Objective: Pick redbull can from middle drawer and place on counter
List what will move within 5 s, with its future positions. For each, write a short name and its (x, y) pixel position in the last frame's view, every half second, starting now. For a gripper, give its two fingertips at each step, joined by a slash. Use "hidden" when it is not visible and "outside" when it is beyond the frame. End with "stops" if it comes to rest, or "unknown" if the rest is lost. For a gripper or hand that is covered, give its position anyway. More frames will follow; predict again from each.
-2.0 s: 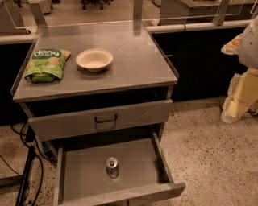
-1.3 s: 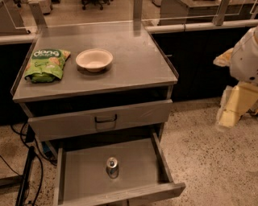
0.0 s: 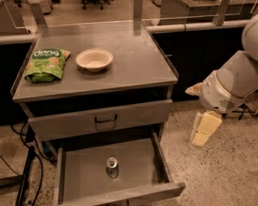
robot gripper with yellow fingers: (195, 146)/(186, 91) (188, 151)/(179, 100) (181, 156)/(172, 108) (172, 163)/(166, 117) (162, 171)/(159, 127) (159, 170)/(157, 128) (149, 169)/(148, 131) (146, 174)/(146, 137) (142, 179)/(144, 142) (140, 180)/(142, 145) (135, 181)/(138, 147)

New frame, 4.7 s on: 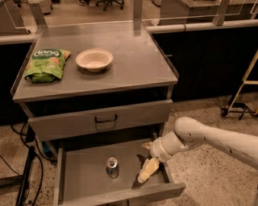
robot gripper with yellow fingers: (140, 181)/(141, 146) (132, 182)/(136, 148) (126, 180)/(132, 148) (123, 177)/(129, 147) (120, 177)/(127, 148) (120, 180)/(127, 151) (117, 178)/(124, 149) (111, 173)/(117, 145) (111, 175)/(117, 147) (111, 178)/(117, 150) (109, 176)/(113, 154)

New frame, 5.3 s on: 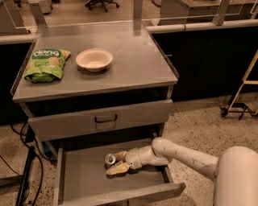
Red Bull can: (111, 165) (110, 164) (110, 163) (109, 159) (108, 154) (107, 153) (112, 150) (121, 142) (129, 131) (136, 120) (139, 116)
robot gripper with yellow fingers: (108, 173)/(110, 157) (107, 169)/(110, 158) (106, 167)/(110, 158) (105, 162)/(110, 151) (104, 160)/(109, 147) (103, 158)/(109, 145) (108, 156)/(112, 143) (116, 148)/(121, 135) (123, 136)/(128, 124) (130, 125)/(136, 113) (133, 121)/(138, 109)

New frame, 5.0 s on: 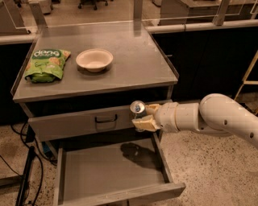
Red Bull can: (139, 116) (139, 101) (142, 82) (145, 73) (148, 64) (142, 58) (139, 55) (139, 54) (142, 56) stops
robot gripper with yellow fingers: (133, 121)/(138, 109) (132, 106)/(139, 94) (135, 87)/(142, 75) (138, 79)/(145, 66) (140, 70)/(148, 58) (136, 62)/(143, 51) (133, 58)/(140, 47) (134, 57)/(140, 47) (137, 58)/(143, 49) stops

